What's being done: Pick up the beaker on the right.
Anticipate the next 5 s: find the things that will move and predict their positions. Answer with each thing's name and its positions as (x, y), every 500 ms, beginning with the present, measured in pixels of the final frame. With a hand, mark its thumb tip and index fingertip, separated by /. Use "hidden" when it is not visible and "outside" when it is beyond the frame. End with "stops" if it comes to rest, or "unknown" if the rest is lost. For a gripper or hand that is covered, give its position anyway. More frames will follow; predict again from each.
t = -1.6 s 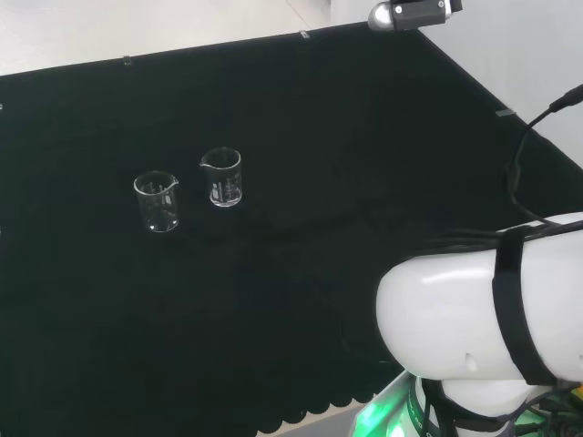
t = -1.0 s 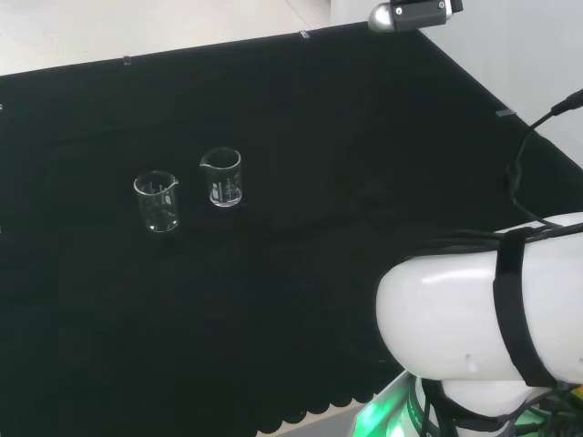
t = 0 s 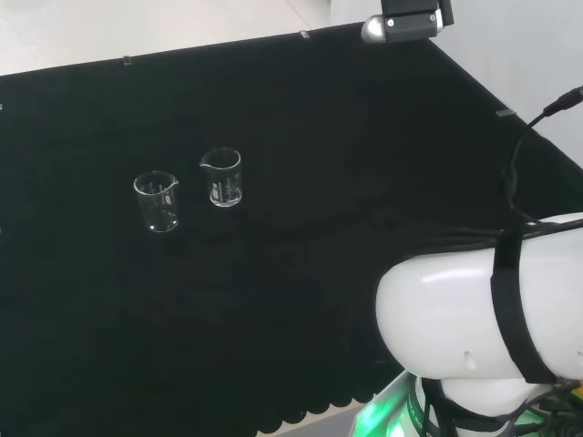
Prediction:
white and black robot hand: outside outside outside outside (294, 39)/(305, 21) (295, 51)/(304, 32) (293, 64)/(301, 45) (282, 86)/(288, 67) (273, 104)/(277, 86) (269, 117)/(271, 98) (266, 130)/(267, 109)

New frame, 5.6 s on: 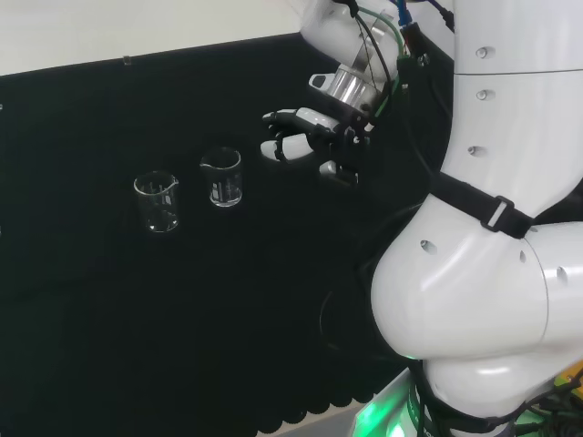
white and black robot hand: (262, 147)/(263, 118) (259, 157)/(255, 120) (254, 163)/(246, 122) (250, 164)/(240, 126) (245, 165)/(235, 130) (241, 168)/(229, 131) (237, 171)/(225, 133) (233, 172)/(223, 135) stops

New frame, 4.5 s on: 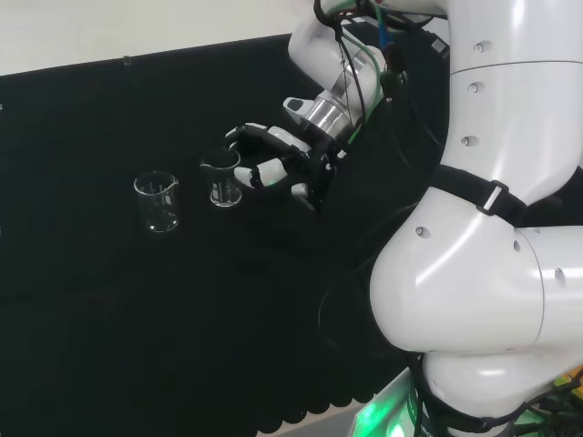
white and black robot hand: (235, 171)/(226, 137) (232, 173)/(223, 138) (229, 175)/(220, 138) (226, 177)/(218, 139) (224, 178)/(217, 141) (222, 180)/(215, 143) (219, 183)/(211, 145) (219, 182)/(210, 146) (217, 181)/(210, 146) (214, 184)/(207, 149) (213, 184)/(205, 153)

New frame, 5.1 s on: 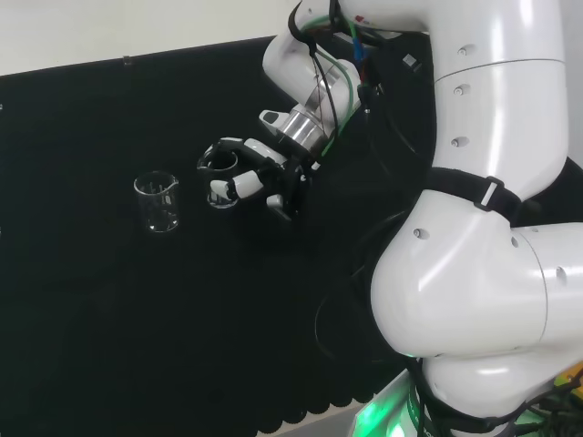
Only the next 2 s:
white and black robot hand: (211, 184)/(204, 156) (206, 188)/(206, 163) (203, 194)/(209, 166) (203, 186)/(208, 156) (204, 179)/(206, 148)

